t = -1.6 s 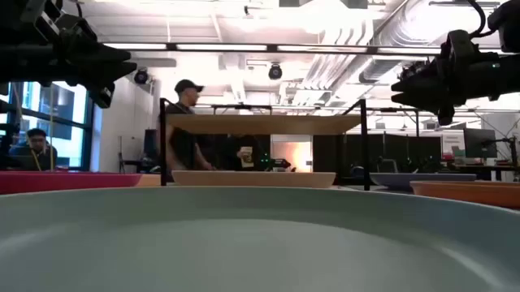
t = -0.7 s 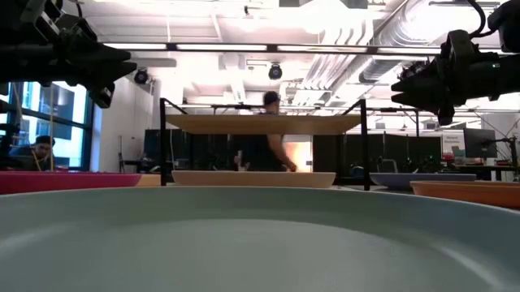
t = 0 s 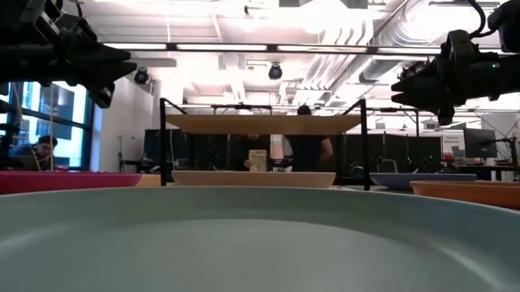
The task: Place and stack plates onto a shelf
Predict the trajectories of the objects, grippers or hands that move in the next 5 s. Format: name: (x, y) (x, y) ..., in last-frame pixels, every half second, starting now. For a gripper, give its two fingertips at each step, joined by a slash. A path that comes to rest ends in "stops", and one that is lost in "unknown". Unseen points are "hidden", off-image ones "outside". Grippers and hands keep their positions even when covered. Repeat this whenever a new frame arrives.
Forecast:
robot's left gripper: (135, 66)/(130, 58) (135, 66)/(130, 58) (135, 66)/(130, 58) (135, 66)/(130, 58) (136, 52)/(130, 43) (139, 45)/(135, 35) (130, 8)/outside outside outside outside (161, 5)/outside
robot's right gripper: (391, 90)/(392, 99) (391, 90)/(392, 99) (391, 90)/(392, 99) (391, 90)/(392, 99) (391, 88)/(392, 98) (391, 77)/(391, 88) (399, 32)/(397, 45) outside/(411, 7) (408, 12)/(412, 22) (415, 82)/(417, 84) (415, 116)/(416, 115)

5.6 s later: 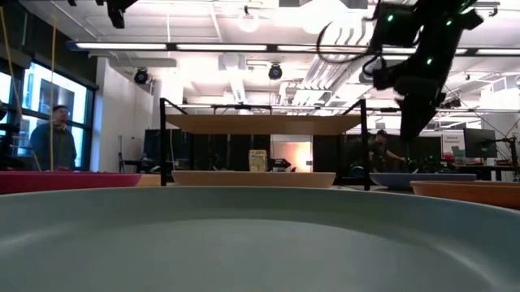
blue plate: (422, 181) (422, 181) (422, 181) (422, 181) (422, 181) (422, 181) (429, 178) (436, 169) (430, 144) (419, 115) (400, 88)
robot's right gripper: (402, 146)/(405, 146) (403, 170)/(407, 165) (405, 177)/(410, 172) (406, 179)/(411, 174) (413, 187)/(419, 181) (415, 186)/(419, 183) (420, 185)/(420, 185) (413, 166)/(413, 166) (408, 145)/(408, 145) (401, 108)/(401, 108) (378, 75)/(378, 75)

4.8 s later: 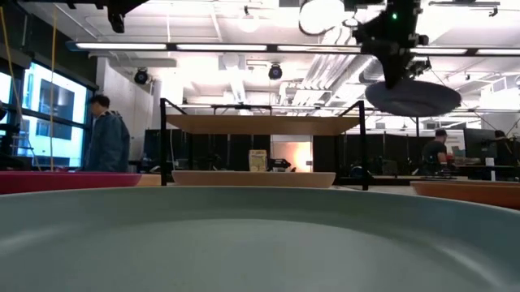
blue plate: (413, 98) (380, 72) (340, 62) (310, 74) (298, 101) (303, 105) (304, 105) (304, 106) stops
robot's left gripper: outside outside outside outside (160, 2)/outside (160, 2)/outside (160, 2)/outside (160, 2)/outside (160, 2)/outside outside outside
robot's right gripper: (389, 88)/(389, 88) (362, 59)/(362, 59) (333, 51)/(333, 51) (317, 64)/(317, 64) (309, 94)/(309, 94) (309, 97)/(309, 97) (310, 97)/(310, 97) (311, 97)/(310, 96) (311, 78)/(311, 77) (321, 49)/(321, 49) (329, 47)/(329, 47)

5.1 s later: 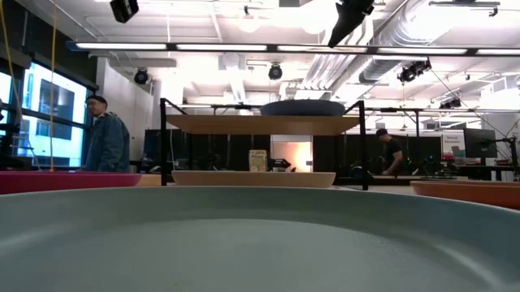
red plate: (58, 183) (58, 183) (58, 183) (58, 183) (58, 183) (58, 183) (58, 183) (60, 181) (63, 176) stops
robot's left gripper: outside (163, 1)/outside (184, 26)/(179, 13) (166, 67)/(166, 55) (139, 109)/(144, 101) (119, 142)/(125, 137) (108, 167)/(114, 165) (103, 182)/(109, 181) (97, 199)/(103, 200) (95, 200)/(97, 200) (86, 186)/(86, 186)

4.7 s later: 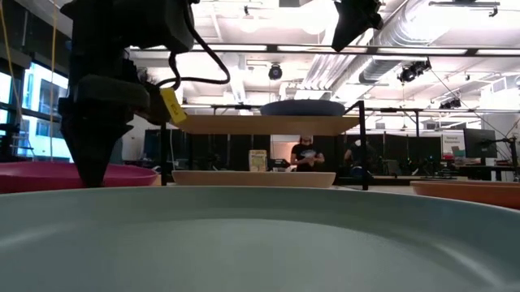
red plate: (66, 179) (67, 171) (69, 139) (87, 107) (133, 60) (174, 37) (203, 26) (218, 45) (219, 55) stops
robot's left gripper: (91, 199)/(91, 199) (83, 167)/(83, 167) (74, 103)/(74, 103) (79, 67)/(79, 67) outside (133, 5)/(133, 5) (168, 12)/(168, 12) (181, 37)/(181, 37) (183, 47)/(183, 47) stops
robot's right gripper: (333, 49)/(336, 50) (333, 48)/(335, 50) (334, 45)/(335, 47) (331, 32)/(332, 39) (319, 7)/(313, 14) outside outside outside (272, 14)/(261, 10) (266, 36)/(256, 31) (265, 41)/(264, 41)

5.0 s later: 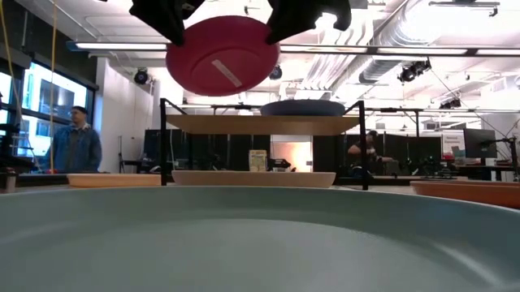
red plate: (223, 56) (229, 55) (237, 54) (245, 52) (264, 52) (287, 57) (294, 77) (300, 93) (299, 98) (301, 103) (301, 104)
robot's left gripper: (184, 46)/(184, 46) (190, 43)/(189, 43) (196, 43)/(190, 43) (210, 16)/(205, 16) (203, 20)/(199, 21) stops
robot's right gripper: (265, 41)/(264, 41) (270, 43)/(269, 43) (267, 42)/(267, 42) (275, 51)/(275, 51) (283, 44)/(283, 44) (311, 57)/(311, 57) (313, 77)/(313, 77) (314, 91)/(314, 91) (314, 95)/(314, 95) (313, 102)/(313, 102) (314, 102)/(314, 102)

